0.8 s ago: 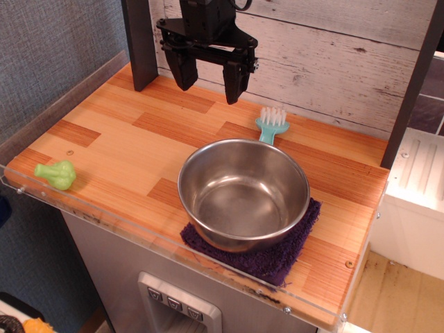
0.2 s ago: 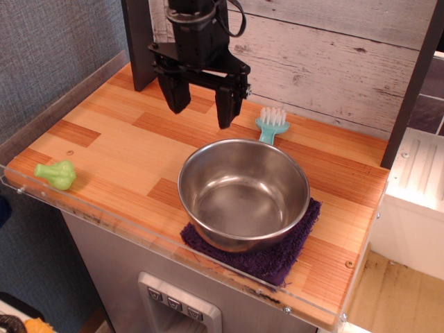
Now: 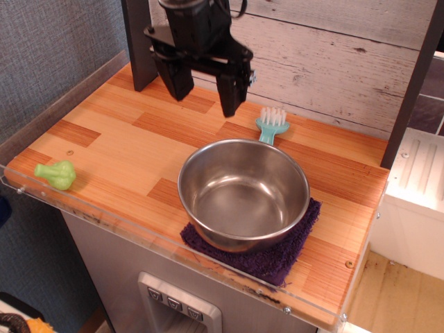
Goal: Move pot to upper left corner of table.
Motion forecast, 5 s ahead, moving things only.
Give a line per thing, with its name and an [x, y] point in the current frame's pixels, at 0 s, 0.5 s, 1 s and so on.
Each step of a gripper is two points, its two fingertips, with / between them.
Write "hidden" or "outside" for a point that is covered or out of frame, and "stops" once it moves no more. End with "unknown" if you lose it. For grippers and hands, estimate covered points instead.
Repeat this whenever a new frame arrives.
steel pot: [243, 195] [243, 195] [237, 194] [239, 194] [239, 195] [239, 195] [239, 195] [243, 198] [196, 140] [170, 109] [175, 100]
black gripper: [180, 100]/[229, 116] [182, 142]/[232, 164] [183, 181]/[230, 205] [190, 162]/[237, 194] [169, 153]/[216, 187] [156, 170]/[202, 199] [159, 185]/[191, 204] [177, 186]/[191, 195] [138, 135]/[150, 140] [118, 109]/[129, 112] [127, 103]/[136, 106]

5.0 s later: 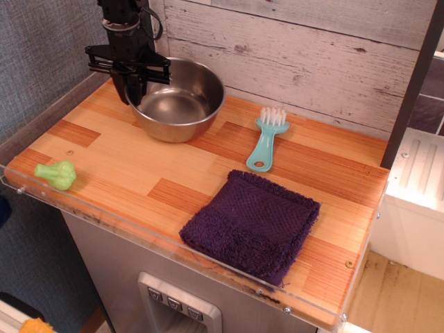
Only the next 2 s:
black gripper: [127, 103]/[136, 106] [126, 102]/[150, 105] [125, 79]/[162, 83] [149, 66]/[191, 74] [174, 76]/[216, 87]

